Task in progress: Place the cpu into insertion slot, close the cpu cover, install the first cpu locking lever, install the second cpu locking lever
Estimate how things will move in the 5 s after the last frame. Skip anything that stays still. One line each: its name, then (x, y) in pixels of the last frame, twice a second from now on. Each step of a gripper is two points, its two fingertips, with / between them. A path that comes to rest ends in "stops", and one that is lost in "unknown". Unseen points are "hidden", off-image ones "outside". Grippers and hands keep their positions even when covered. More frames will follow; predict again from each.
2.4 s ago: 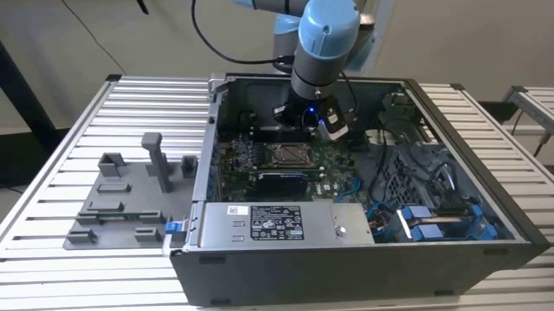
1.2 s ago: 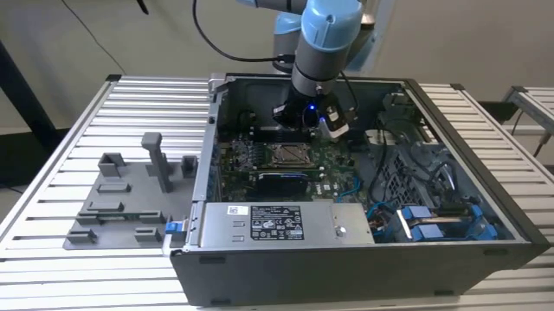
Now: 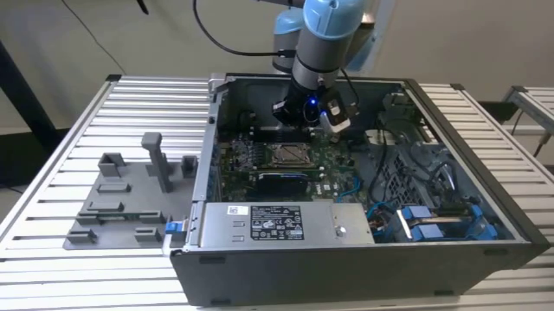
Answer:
gripper: (297, 135)/(296, 135) (297, 135)/(296, 135) (296, 135)/(296, 135) (296, 136)/(296, 136) (296, 136)/(296, 136) (296, 136)/(296, 136) (296, 137)/(295, 137) (295, 131)/(295, 131) (290, 132)/(290, 132) (286, 134)/(286, 134) (283, 136)/(283, 136)

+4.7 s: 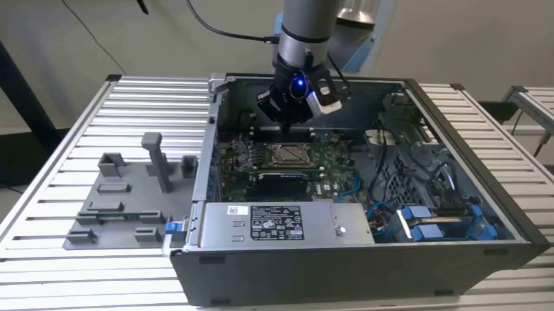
gripper: (285, 135)/(284, 135) (283, 137)/(283, 137) (283, 141)/(283, 141) (282, 144)/(282, 144) (282, 147)/(282, 147) (282, 148)/(282, 148) (282, 150)/(282, 150) (281, 151)/(281, 151) (278, 151)/(278, 151) stops

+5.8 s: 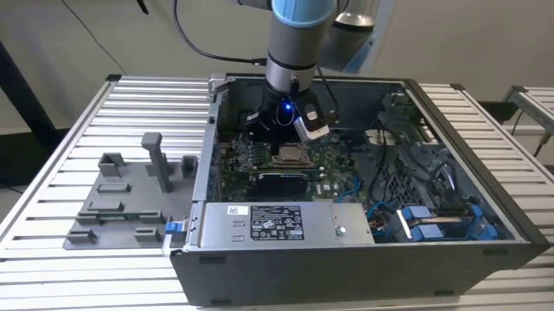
gripper: (275, 154)/(275, 154) (273, 154)/(273, 154) (272, 155)/(272, 155) (271, 157)/(271, 157) (270, 159)/(269, 159) (269, 160)/(269, 160) (269, 162)/(269, 162) stops

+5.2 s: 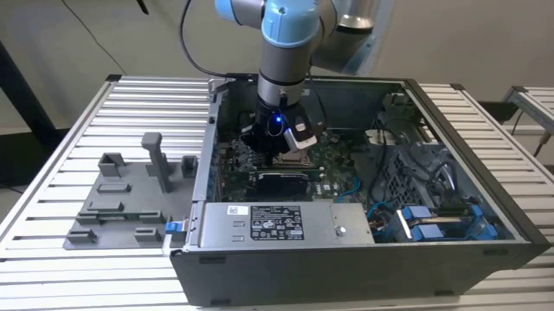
gripper: (269, 165)/(268, 165) (269, 166)/(268, 166) (269, 167)/(268, 167) (269, 169)/(268, 169) (268, 170)/(268, 170) (268, 171)/(267, 171) (266, 173)/(266, 173) (266, 169)/(266, 169) (267, 162)/(266, 162) (267, 154)/(267, 154) (268, 150)/(268, 150)

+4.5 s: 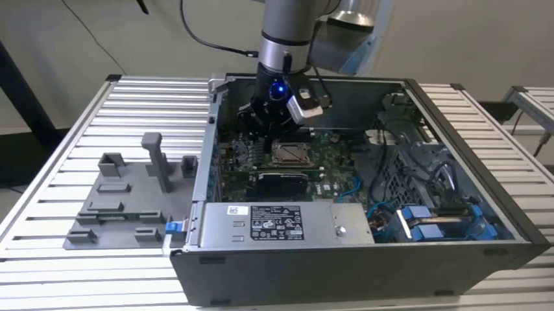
gripper: (267, 154)/(267, 154) (268, 150)/(268, 150) (271, 148)/(271, 147) (275, 146)/(275, 146) (279, 144)/(279, 144) stops

